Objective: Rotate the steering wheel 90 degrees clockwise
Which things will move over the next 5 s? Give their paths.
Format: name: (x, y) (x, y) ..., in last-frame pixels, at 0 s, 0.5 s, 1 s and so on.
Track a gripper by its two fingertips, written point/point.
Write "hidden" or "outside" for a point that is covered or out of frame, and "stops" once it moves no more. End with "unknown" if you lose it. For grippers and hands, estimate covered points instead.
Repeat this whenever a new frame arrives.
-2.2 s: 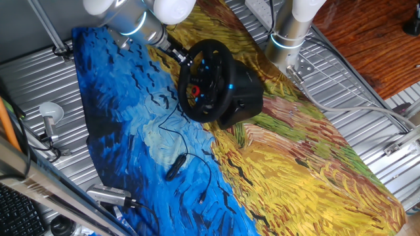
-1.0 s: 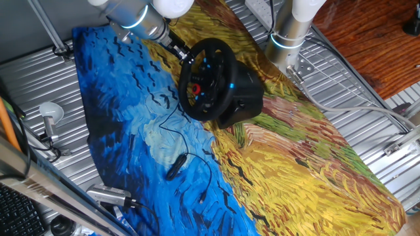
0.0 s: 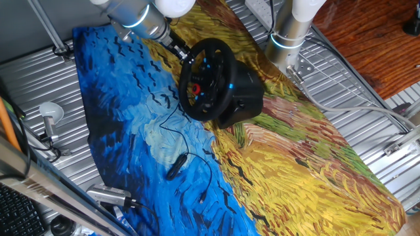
black gaming steering wheel: (220, 83) (218, 85) (217, 86) (215, 88) (213, 89) (211, 90) (210, 91) (209, 92) stops
gripper: (192, 60)/(189, 55) (190, 62)/(186, 58) (186, 64)/(182, 59) (183, 67)/(179, 62) (179, 69)/(175, 64) (176, 71)/(172, 66) (174, 73)/(170, 68) (172, 74)/(168, 69) (171, 75)/(167, 70) stops

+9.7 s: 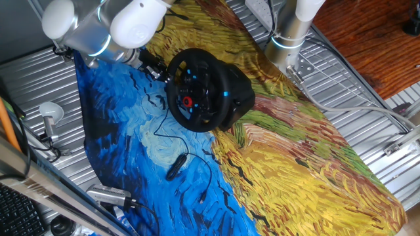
gripper: (170, 77)/(165, 69) (169, 76)/(164, 69) (170, 70)/(163, 65) (175, 66)/(168, 63) (186, 63)/(178, 62) (194, 64)/(185, 64) (202, 69)/(193, 70) (212, 75)/(200, 75) (214, 84)/(205, 84) (219, 91)/(209, 90) (222, 92)/(208, 90)

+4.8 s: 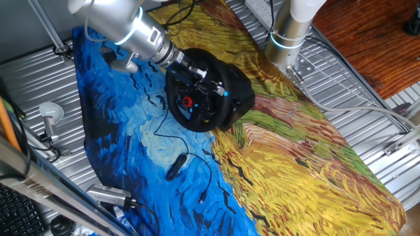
gripper: (221, 92)/(209, 91) (221, 92)/(210, 91) (219, 93)/(210, 91) (222, 93)/(208, 90) (221, 94)/(207, 90) (222, 93)/(208, 89) (229, 89)/(215, 85) (233, 91)/(219, 88) (231, 92)/(219, 90) (230, 93)/(221, 91) (231, 96)/(221, 94)

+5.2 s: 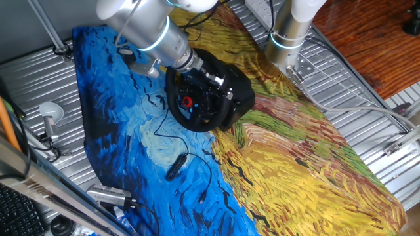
gripper: (231, 96)/(222, 94) (230, 96)/(224, 95) (229, 97)/(223, 96) (229, 98)/(223, 96) (227, 100)/(222, 98) (226, 102)/(220, 99) (224, 104)/(218, 101) stops

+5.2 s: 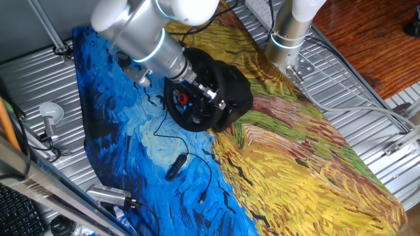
gripper: (222, 105)/(217, 102) (222, 105)/(217, 102) (222, 106)/(217, 103) (222, 106)/(217, 103) (221, 107)/(217, 104) (220, 109)/(216, 105) (219, 110)/(215, 106) (218, 111)/(214, 107) (217, 112)/(213, 108) stops

